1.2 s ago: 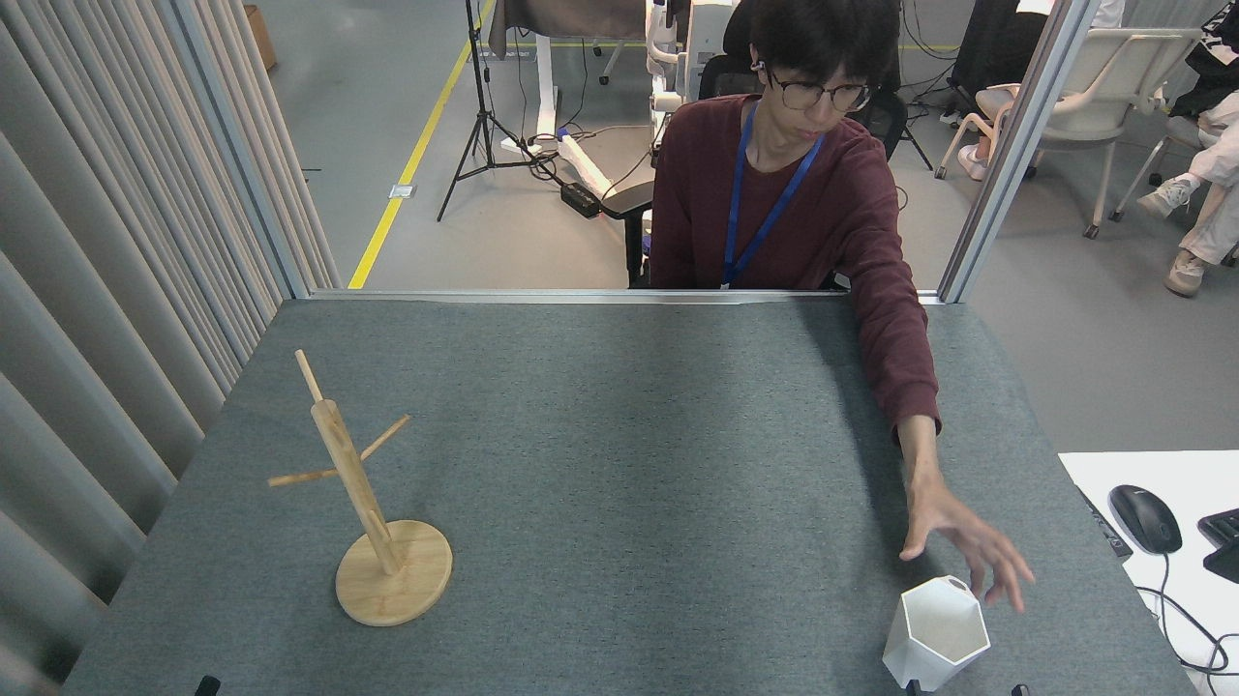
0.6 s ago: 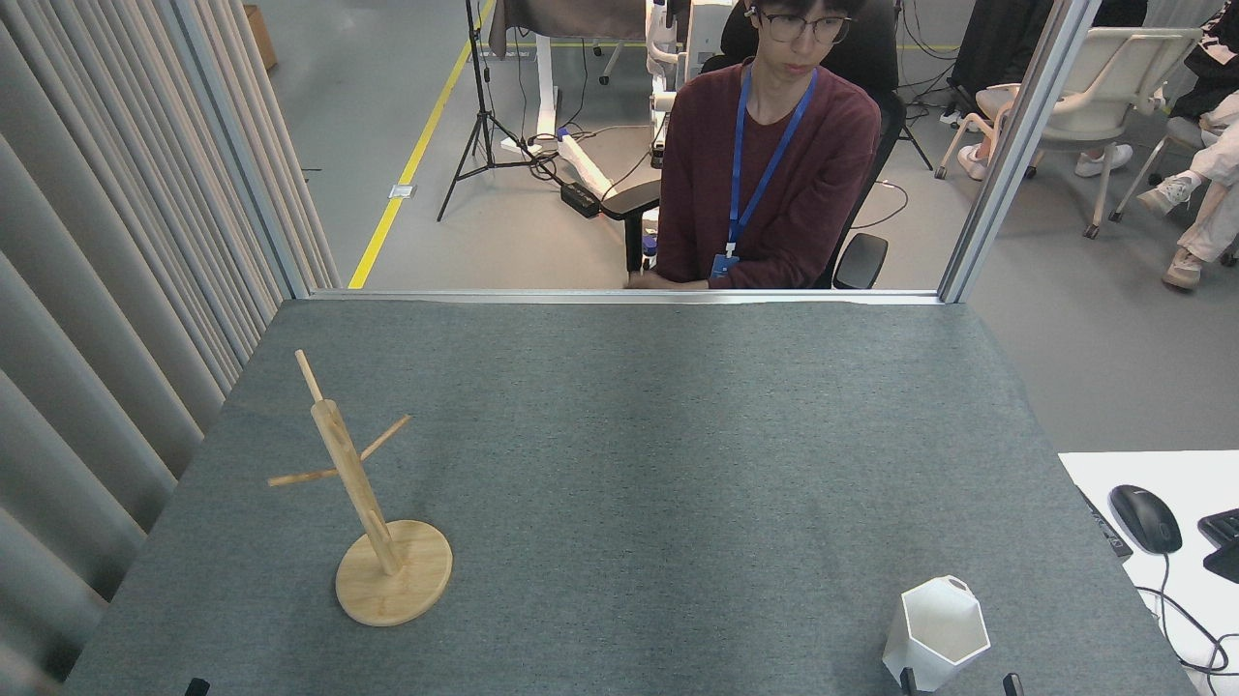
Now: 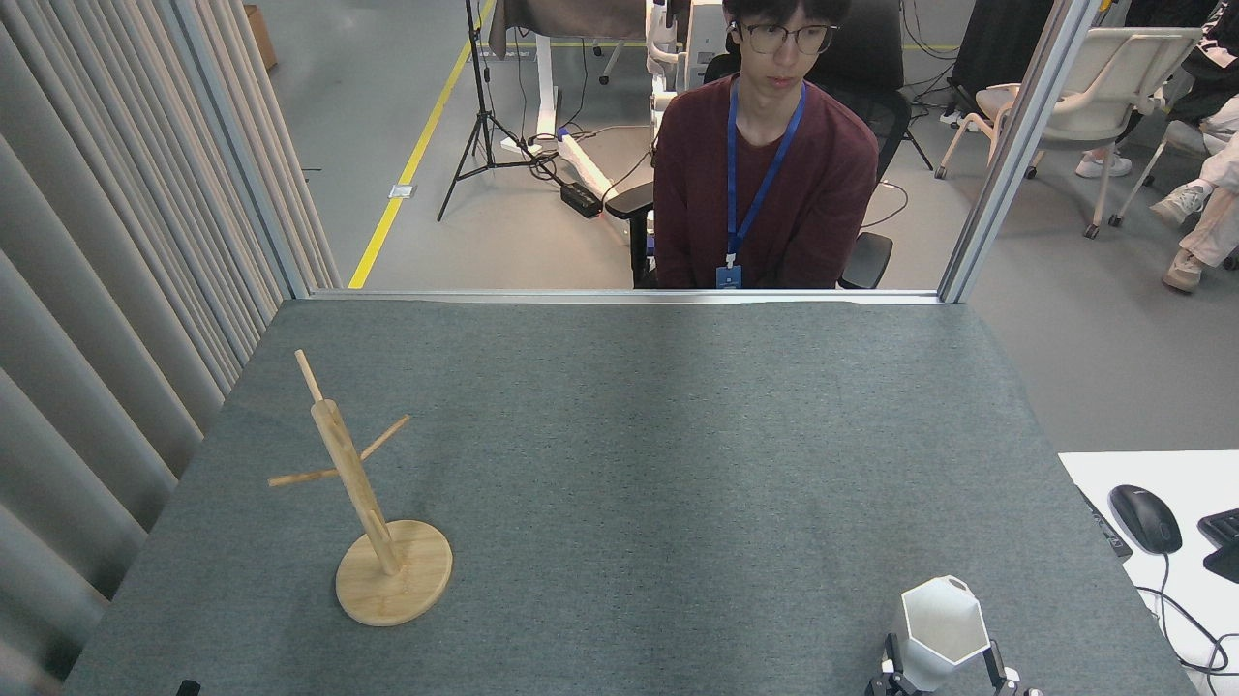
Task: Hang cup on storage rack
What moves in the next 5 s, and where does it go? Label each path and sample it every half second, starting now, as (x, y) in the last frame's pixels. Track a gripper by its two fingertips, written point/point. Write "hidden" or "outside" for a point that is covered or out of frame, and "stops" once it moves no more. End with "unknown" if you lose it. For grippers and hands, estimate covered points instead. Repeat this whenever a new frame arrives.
white hexagonal cup: (937, 634) (932, 618) (864, 508) (676, 535) (596, 572) (560, 597) (540, 618) (535, 626) (533, 626) (485, 625) (346, 597)
robot's left gripper: (197, 678)/(298, 691) (200, 679)/(300, 693) (430, 648)/(509, 694) (517, 633)/(589, 691) (524, 612)/(597, 667) (529, 605)/(603, 661) (528, 595)/(603, 652) (557, 598)/(583, 617) (553, 595)/(580, 615) (529, 607)/(556, 626) (339, 577)/(368, 586)
robot's right gripper: (982, 638)/(892, 636) (953, 616)/(906, 614) (884, 507)/(836, 506) (677, 531)/(628, 548) (617, 568)/(567, 591) (581, 594)/(532, 620) (559, 611)/(509, 640) (563, 623)/(497, 663) (581, 609)/(487, 664) (767, 527)/(671, 532) (932, 642)/(839, 635)

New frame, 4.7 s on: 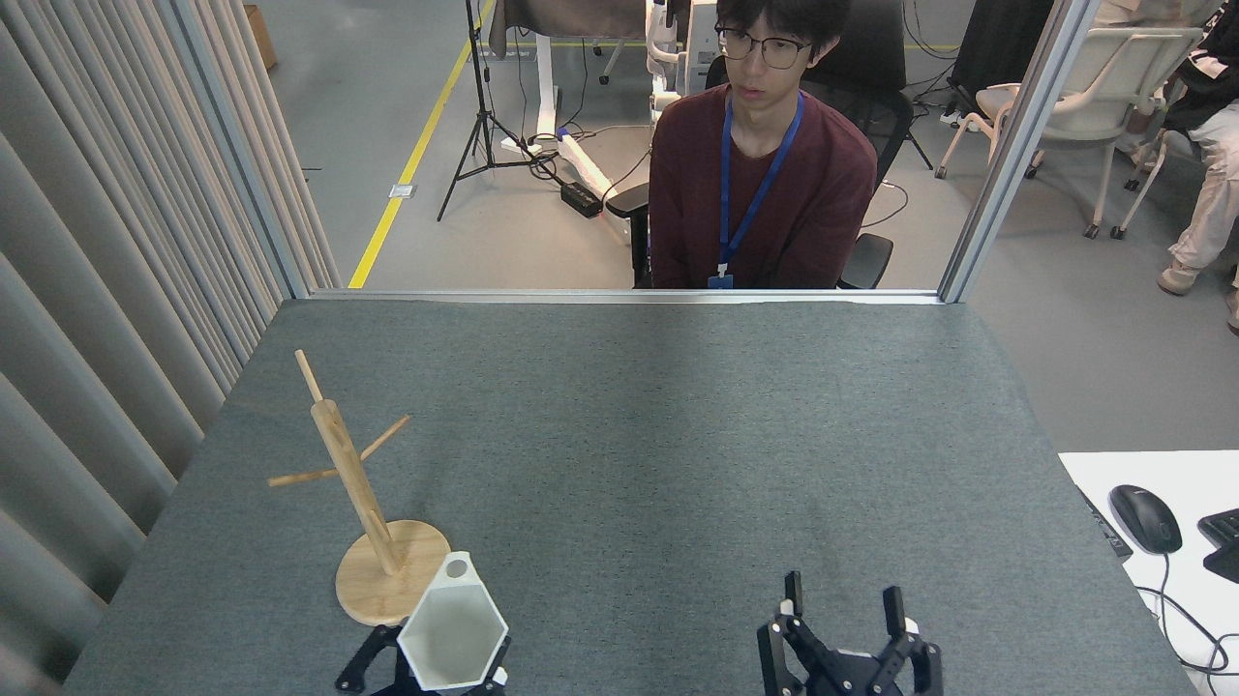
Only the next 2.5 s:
white hexagonal cup: (451, 624) (266, 576) (263, 521) (307, 516) (313, 526) (325, 530)
robot's left gripper: (468, 598)/(497, 614) (271, 547)/(302, 554) (261, 494)/(291, 502) (261, 491)/(350, 519) (260, 535)/(349, 562) (188, 649)/(289, 659)
robot's right gripper: (884, 583)/(794, 572) (936, 649)/(843, 641) (937, 650)/(844, 642) (939, 651)/(845, 643) (938, 651)/(845, 643) (935, 668)/(842, 663)

